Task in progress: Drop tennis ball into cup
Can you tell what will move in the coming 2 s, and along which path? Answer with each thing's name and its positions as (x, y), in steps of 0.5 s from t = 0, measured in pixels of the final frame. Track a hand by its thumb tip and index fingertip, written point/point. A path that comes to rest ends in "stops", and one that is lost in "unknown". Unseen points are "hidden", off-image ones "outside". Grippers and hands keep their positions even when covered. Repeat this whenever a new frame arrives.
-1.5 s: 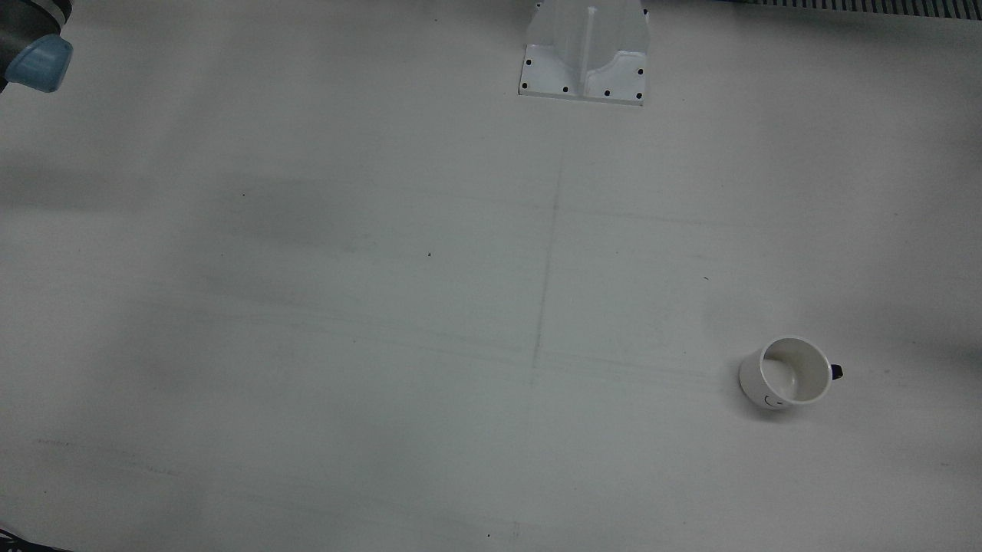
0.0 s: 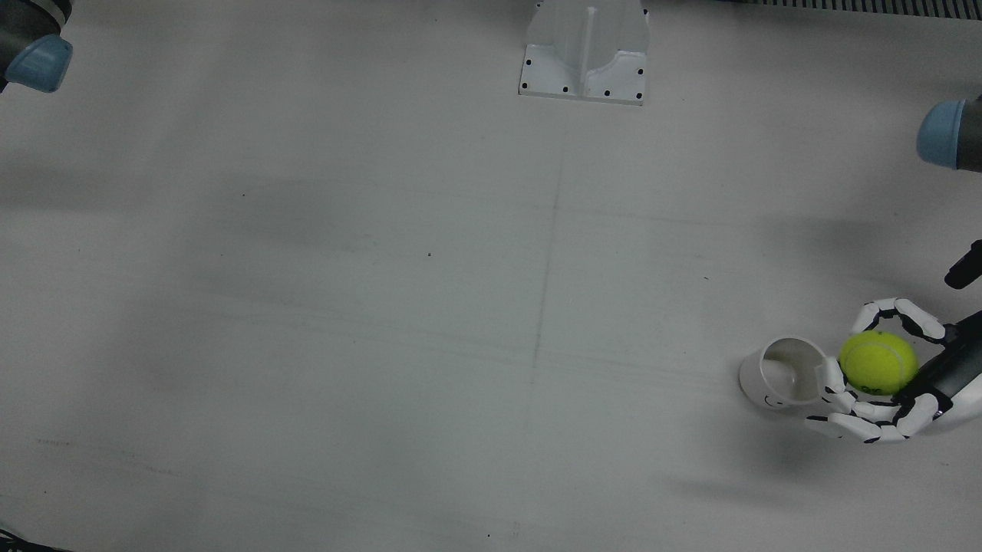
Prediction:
yellow tennis ball: (878, 362) (826, 369) (781, 376) stops
robot hand: (855, 331)/(832, 360) (851, 329)/(816, 385) (847, 327)/(802, 406) outside outside

